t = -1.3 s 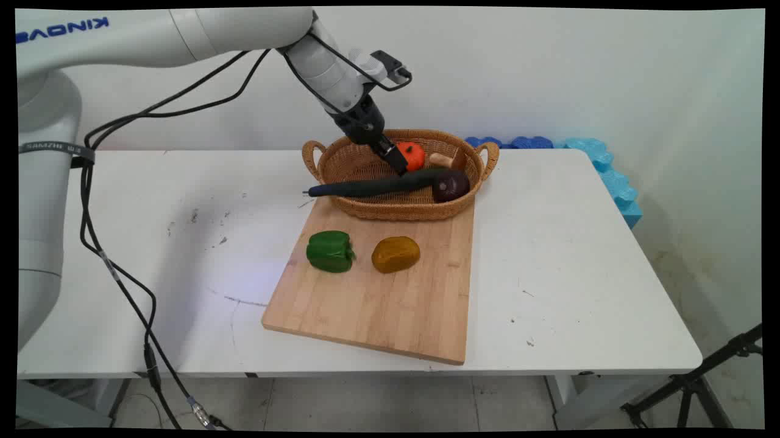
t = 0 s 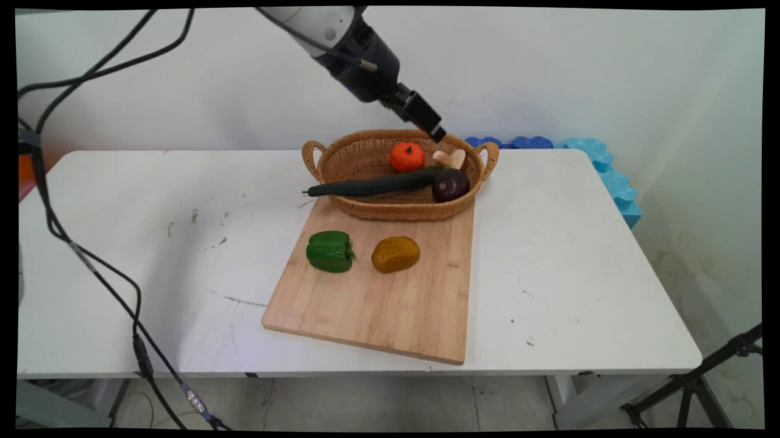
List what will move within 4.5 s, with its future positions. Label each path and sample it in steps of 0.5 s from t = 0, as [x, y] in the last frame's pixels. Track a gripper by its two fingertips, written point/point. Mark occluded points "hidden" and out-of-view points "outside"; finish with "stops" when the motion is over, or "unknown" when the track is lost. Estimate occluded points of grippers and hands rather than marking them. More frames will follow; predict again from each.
yellow-brown potato: [396, 254] [396, 254] [396, 254] [396, 254] [396, 254] [396, 254] [392, 241] [396, 186] [395, 154] [396, 161]
robot gripper: [440, 139]/[435, 127] [423, 193]/[419, 177] [401, 242]/[400, 225] [399, 255]/[398, 236] [399, 261]/[397, 242] [399, 263]/[397, 246] [396, 249]/[395, 232] [399, 192]/[397, 178] [399, 159]/[396, 147] [401, 167]/[398, 155]

